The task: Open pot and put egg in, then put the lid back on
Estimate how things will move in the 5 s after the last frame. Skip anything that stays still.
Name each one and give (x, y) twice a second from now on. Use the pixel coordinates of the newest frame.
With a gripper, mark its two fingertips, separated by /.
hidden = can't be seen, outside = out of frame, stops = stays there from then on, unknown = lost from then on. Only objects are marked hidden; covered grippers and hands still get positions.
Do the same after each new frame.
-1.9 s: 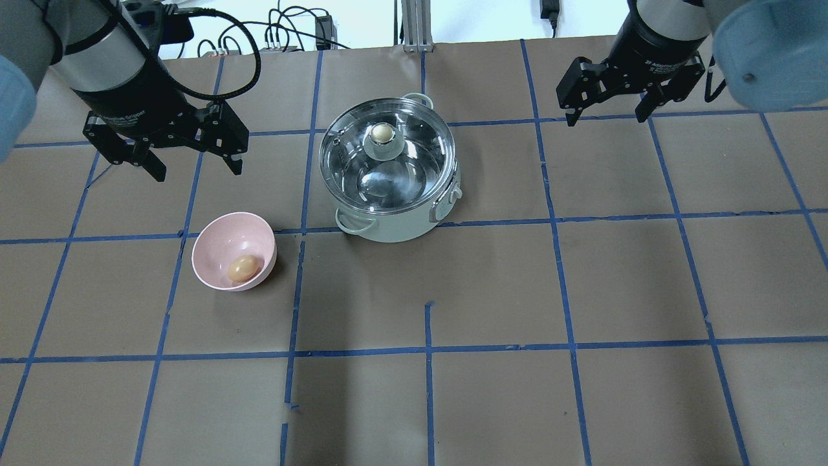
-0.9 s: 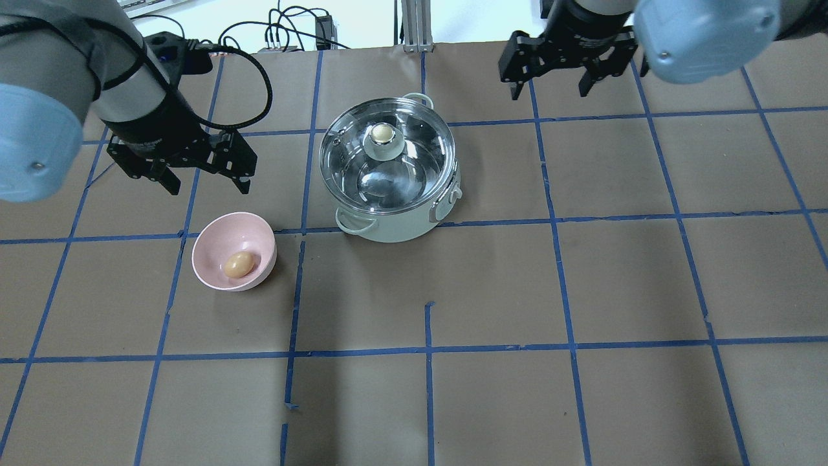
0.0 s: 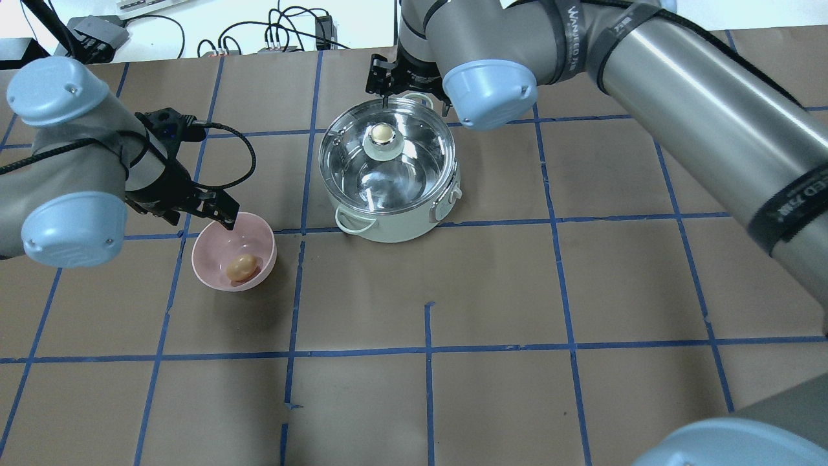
glass pot lid: (387, 154) (387, 154) (387, 154) (390, 152) (394, 150) (448, 132) (536, 124) (593, 140) (600, 155) stops
robot's left gripper: (180, 219)/(231, 223) (200, 227)/(247, 234) (205, 229)/(249, 238) (210, 228)/(252, 241) (216, 238)/(255, 254) (210, 247)/(249, 264) (215, 248)/(253, 265) (221, 246)/(258, 262) (223, 243)/(256, 259) (228, 248)/(252, 259) (230, 250)/(251, 259)
robot's right gripper: (390, 104)/(444, 112) (363, 117)/(414, 128) (356, 125)/(402, 134) (365, 134)/(398, 140) (379, 131)/(407, 135) (405, 111)/(435, 115) (522, 87)/(557, 91) (581, 111)/(618, 115) (578, 127)/(614, 130) stops

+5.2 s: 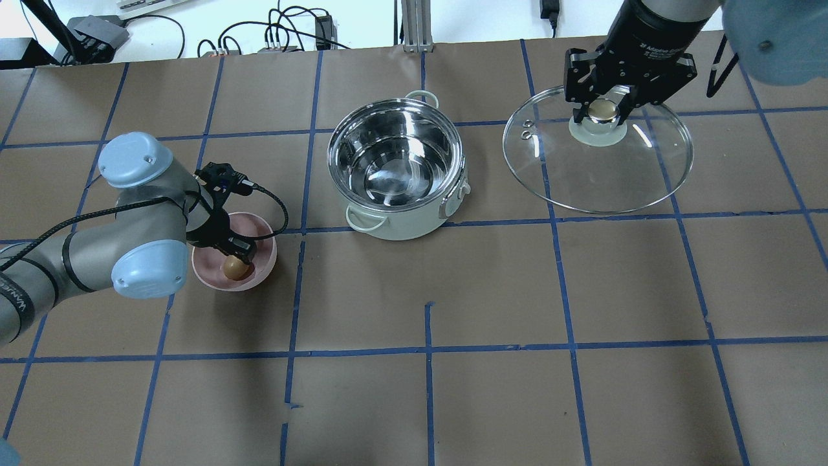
glass pot lid: (598, 148) (595, 136) (596, 136) (596, 137) (597, 138) (598, 138) (599, 139) (601, 140) (606, 141) (619, 141) (635, 140)
brown egg: (235, 267) (236, 267) (236, 269) (238, 270) (237, 266) (235, 261) (230, 241) (234, 203) (282, 166) (328, 147) (361, 140)
robot's left gripper: (231, 251)/(250, 259) (227, 251)/(251, 261) (225, 255)/(254, 266) (227, 262)/(254, 272) (232, 264)/(251, 271) (230, 259)/(249, 266) (223, 243)/(243, 250) (220, 201)/(243, 205) (268, 167)/(294, 165) (330, 143)/(355, 139) (350, 139)/(374, 139)
robot's right gripper: (577, 119)/(613, 121) (575, 109)/(611, 110) (576, 108)/(612, 110) (576, 110)/(612, 111) (577, 110)/(613, 112) (578, 110)/(614, 111) (579, 113)/(614, 114) (580, 114)/(616, 115) (586, 114)/(622, 116) (603, 114)/(638, 114) (616, 113)/(651, 114)

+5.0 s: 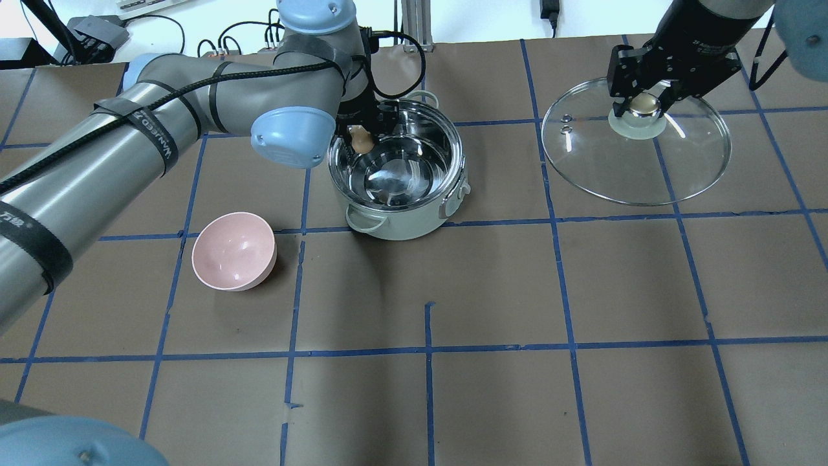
glass pot lid: (635, 140) (633, 140) (633, 140) (632, 141) (630, 143) (620, 139) (542, 128) (462, 134) (394, 142) (388, 147) (388, 147)
brown egg: (361, 140) (366, 145) (368, 151) stops
robot's left gripper: (350, 140)/(374, 139) (355, 143)/(379, 143) (356, 149)/(379, 150) (354, 140)/(380, 141) (316, 113)/(367, 118) (240, 122)/(302, 121) (197, 149)/(266, 145) (192, 149)/(262, 145) (189, 147)/(259, 143) (171, 150)/(240, 147) (165, 155)/(233, 156)
robot's right gripper: (617, 113)/(652, 114) (615, 113)/(650, 114) (615, 113)/(650, 114) (613, 113)/(647, 115) (613, 117)/(647, 119) (607, 112)/(642, 113) (492, 98)/(525, 102) (396, 104)/(426, 110) (380, 111)/(409, 117) (370, 122)/(398, 128) (371, 121)/(399, 126)

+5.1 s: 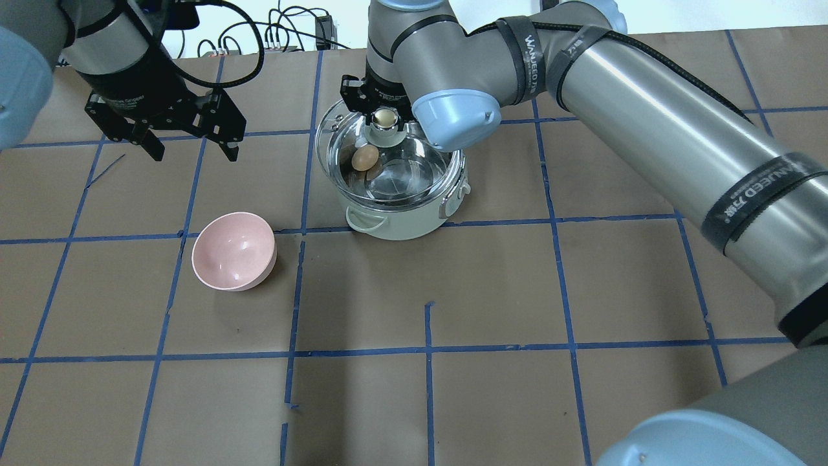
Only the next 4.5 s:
robot's left gripper: (166, 157)/(233, 159) (166, 168)/(233, 171) (166, 168)/(232, 171) (163, 168)/(230, 170) (164, 169)/(231, 171) (164, 169)/(231, 171) (162, 167)/(229, 169) (153, 167)/(223, 165) stops
robot's right gripper: (371, 120)/(399, 125) (379, 118)/(407, 123) (379, 116)/(408, 121) (376, 114)/(409, 120) (410, 79)/(445, 85) (529, 64)/(568, 71) (606, 94)/(655, 100) (550, 130)/(617, 133) (529, 159)/(595, 159) (531, 165)/(597, 165)

